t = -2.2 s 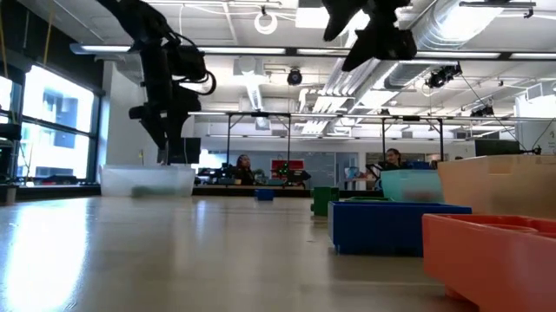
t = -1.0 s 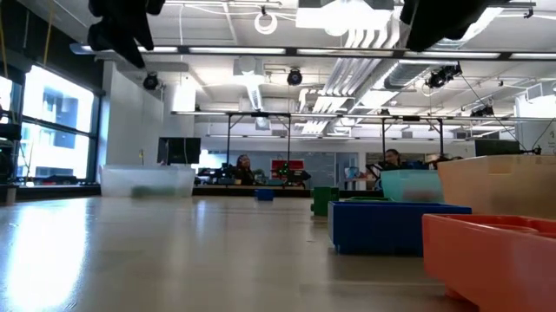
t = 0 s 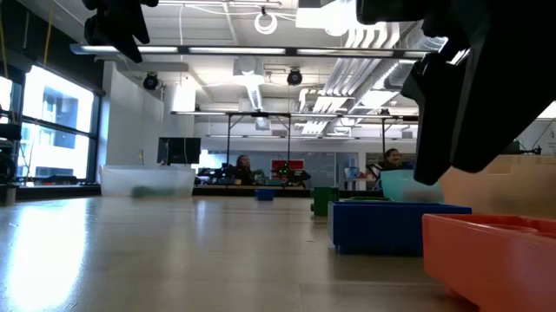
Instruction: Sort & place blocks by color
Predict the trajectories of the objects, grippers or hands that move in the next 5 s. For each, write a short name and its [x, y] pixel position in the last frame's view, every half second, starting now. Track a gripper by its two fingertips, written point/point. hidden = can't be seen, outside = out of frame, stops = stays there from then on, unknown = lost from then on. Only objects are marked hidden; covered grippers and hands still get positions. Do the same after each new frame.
long blue block: [400, 228] [398, 227] [397, 226] [402, 212] [432, 165] [462, 122] [491, 96] [502, 130] [493, 150] hidden hidden
robot's left gripper: [145, 62]/[152, 47] [145, 62]/[153, 47] [146, 63]/[153, 48] [146, 63]/[153, 48] [146, 63]/[153, 48] [148, 62]/[155, 48] [150, 63]/[156, 51] [150, 63]/[157, 52] [180, 52]/[187, 45] [180, 56]/[186, 53] [172, 64]/[179, 61]
robot's right gripper: [452, 167]/[421, 179] [441, 227]/[416, 223] [435, 249]/[415, 241] [474, 228]/[455, 228] [468, 161]/[454, 162] [520, 139]/[508, 133] [522, 97]/[519, 94] [520, 130]/[528, 129] [502, 155]/[513, 157] [504, 153]/[530, 157] [435, 118]/[459, 125]

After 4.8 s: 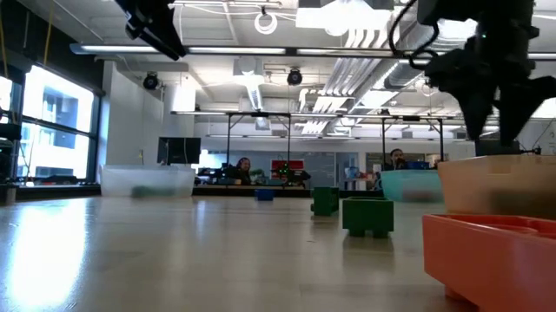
green block: hidden hidden hidden hidden hidden hidden hidden hidden hidden [136, 109] [145, 126]
robot's left gripper: [177, 59]/[184, 56] [148, 79]/[158, 71] [109, 106]/[119, 94] [45, 134]/[53, 124] outside outside outside outside [61, 160]/[69, 154] [157, 111]/[164, 106] [163, 108]/[169, 107]
robot's right gripper: [474, 142]/[502, 147] [397, 85]/[417, 91] [380, 59]/[396, 65] [381, 60]/[396, 67] [381, 60]/[396, 67] [382, 61]/[396, 67] [382, 61]/[396, 67] [382, 61]/[396, 67] [374, 56]/[388, 64] [366, 57]/[380, 65] [347, 43]/[362, 54]

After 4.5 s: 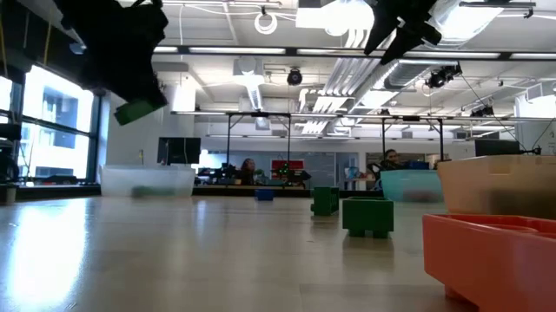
green block: [136, 109] [145, 126] [154, 143] [158, 160] [160, 175] [163, 190] stops
robot's left gripper: [157, 111]/[164, 106] [163, 108]/[169, 107] [161, 130]/[168, 130] [161, 153]/[168, 152] [161, 163]/[169, 163] [166, 155]/[180, 154] [173, 133]/[188, 130] [172, 114]/[186, 109] [165, 88]/[178, 82] [162, 84]/[175, 78] [162, 84]/[175, 78]
robot's right gripper: [366, 57]/[380, 65] [347, 43]/[362, 54] [322, 6]/[334, 21] [292, 2]/[303, 19] [288, 29]/[298, 49] [297, 37]/[309, 57] [298, 51]/[310, 65] [300, 44]/[309, 58] [295, 27]/[303, 42] [282, 71]/[294, 79] [272, 112]/[287, 119]

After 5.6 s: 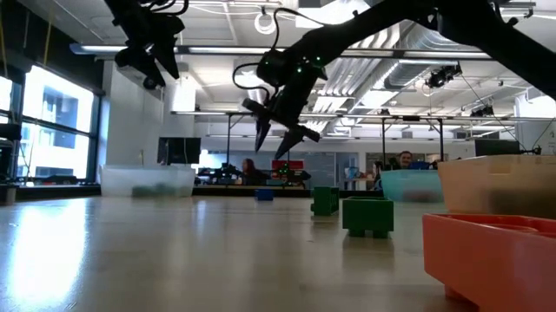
robot's left gripper: [162, 84]/[175, 78] [163, 84]/[175, 78] [163, 84]/[175, 77] [164, 84]/[175, 78] [177, 79]/[187, 74] [189, 93]/[201, 88] [209, 80]/[223, 71] [240, 70]/[254, 59] [258, 110]/[274, 101] [264, 142]/[283, 134] [251, 147]/[271, 142]
robot's right gripper: [257, 152]/[275, 159] [253, 171]/[272, 177] [256, 185]/[276, 189] [258, 184]/[277, 189] [263, 168]/[281, 174] [283, 128]/[298, 132] [307, 115]/[320, 118] [325, 114]/[339, 115] [332, 114]/[343, 115] stops

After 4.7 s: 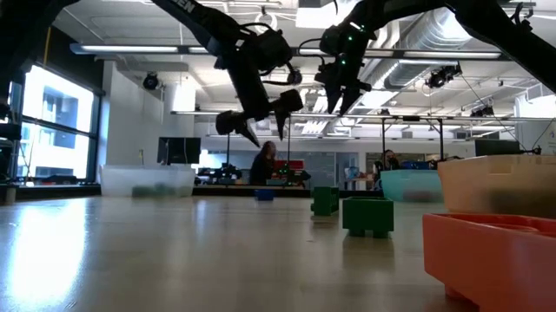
blue block: [264, 194] [264, 194] [264, 194] [264, 194] [264, 194] [265, 194] [268, 194] [259, 194] [258, 194] [258, 192] [259, 180]
robot's left gripper: [259, 141]/[278, 135] [251, 150]/[271, 144] [251, 172]/[272, 167] [254, 186]/[275, 180] [250, 189]/[271, 183] [255, 194]/[276, 186] [249, 195]/[270, 188] [242, 192]/[263, 186] [246, 191]/[267, 184] [241, 194]/[262, 187] [236, 196]/[255, 191]

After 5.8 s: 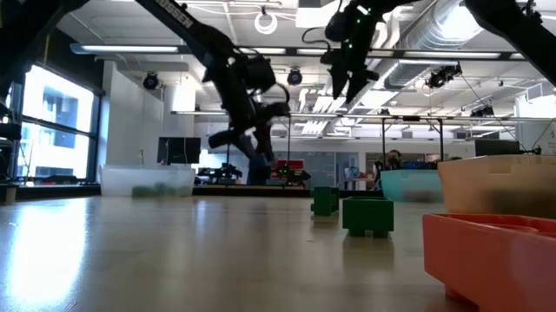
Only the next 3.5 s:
blue block: [260, 161] [268, 93] [262, 49] [252, 11] hidden hidden hidden hidden
robot's left gripper: [258, 162]/[266, 159] [266, 97]/[271, 91] [261, 47]/[263, 40] [254, 12]/[254, 3] outside outside outside outside
robot's right gripper: [336, 101]/[347, 104] [326, 57]/[337, 66] [303, 30]/[314, 44] outside/[282, 6] outside outside outside outside

